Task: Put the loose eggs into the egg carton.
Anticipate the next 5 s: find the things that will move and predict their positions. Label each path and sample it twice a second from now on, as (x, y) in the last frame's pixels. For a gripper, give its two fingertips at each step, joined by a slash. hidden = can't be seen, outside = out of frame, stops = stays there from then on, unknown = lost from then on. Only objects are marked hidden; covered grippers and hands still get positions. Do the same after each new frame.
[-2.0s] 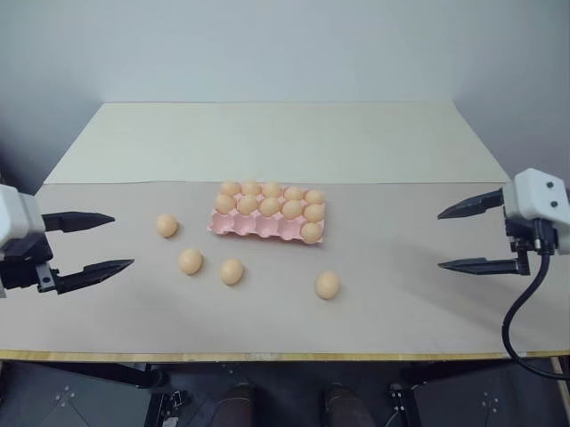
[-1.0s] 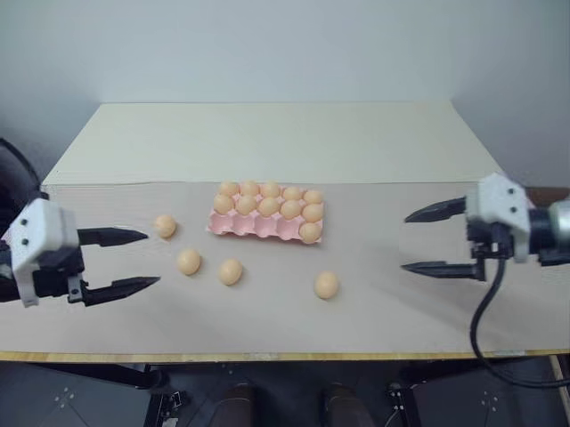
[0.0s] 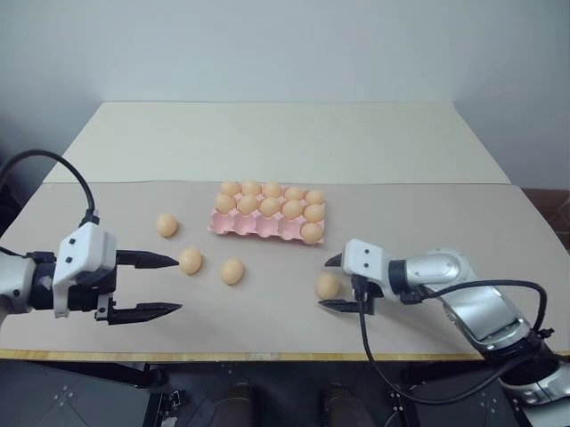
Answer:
brown egg: (327, 285) (318, 267) (310, 250) (285, 219) (284, 224) stops
brown egg: (232, 271) (230, 271) (229, 271) (229, 272) (227, 272) (228, 272) (229, 272) (229, 272) (227, 273) (224, 274) (235, 218)
left gripper: (180, 263)/(183, 305) (168, 268)/(172, 310) (156, 273)/(161, 314) (153, 273)/(159, 314) (151, 272)/(158, 313) (141, 275)/(149, 314) (126, 281)/(136, 319) stops
right gripper: (323, 264)/(318, 302) (318, 249)/(309, 283) (312, 234)/(301, 264) (285, 199)/(275, 229) (286, 191)/(274, 229) (309, 209)/(302, 253) (312, 239)/(310, 289) (254, 247)/(247, 294) (226, 242)/(214, 288) (225, 259)/(216, 286) (241, 203)/(231, 232)

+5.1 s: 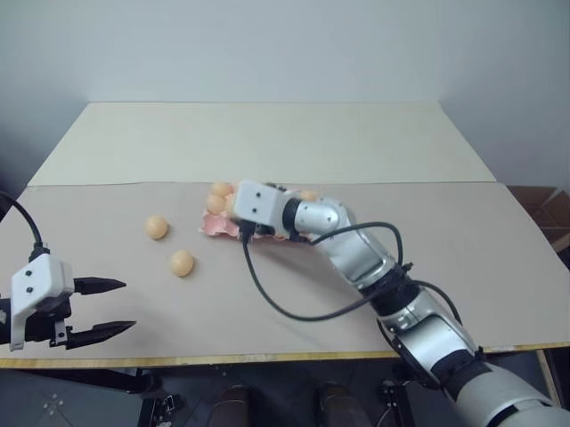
brown egg: (237, 206) (256, 209) (257, 224) (260, 225) (265, 224) stops
brown egg: (157, 227) (153, 229) (154, 228) (159, 226) (164, 225) (164, 225) (165, 217) (181, 196) (220, 200) (236, 208) (241, 223)
left gripper: (126, 285)/(137, 322) (128, 283)/(138, 320) (126, 278)/(137, 315) (113, 250)/(134, 280) (115, 209)/(146, 229) (150, 209)/(177, 219) (155, 208)/(181, 219) (172, 188)/(196, 201) (216, 191)/(236, 207) (232, 193)/(251, 212) (224, 191)/(240, 220)
right gripper: (244, 191)/(234, 222) (255, 184)/(249, 219) (260, 187)/(253, 228) (299, 207)/(293, 255) (306, 216)/(298, 263) (303, 209)/(290, 255) (306, 210)/(292, 254) (306, 209)/(291, 253) (309, 202)/(292, 248) (315, 200)/(296, 245) (319, 201)/(300, 246)

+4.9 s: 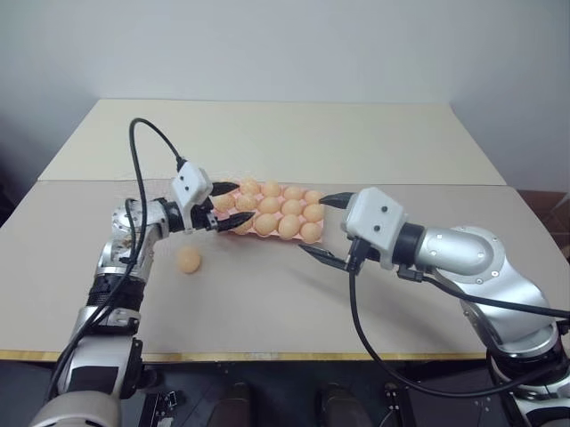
brown egg: (188, 261) (188, 261) (191, 260) (191, 260) (190, 260) (191, 255) (201, 229) (215, 210) (224, 220) stops
left gripper: (240, 185)/(256, 213) (160, 216)/(176, 250) (109, 279)/(128, 315) (142, 246)/(168, 278) (186, 242)/(212, 266) (191, 242)/(218, 261) (202, 215)/(224, 232) (216, 197)/(234, 212) (220, 184)/(246, 207) (204, 200)/(227, 233) (162, 216)/(182, 259)
right gripper: (318, 200)/(298, 245) (322, 206)/(305, 253) (322, 212)/(310, 261) (322, 212)/(310, 260) (324, 209)/(311, 257) (325, 208)/(311, 256) (325, 208)/(310, 255) (326, 207)/(311, 255) (330, 212)/(313, 259) (341, 211)/(325, 258) (372, 214)/(360, 263)

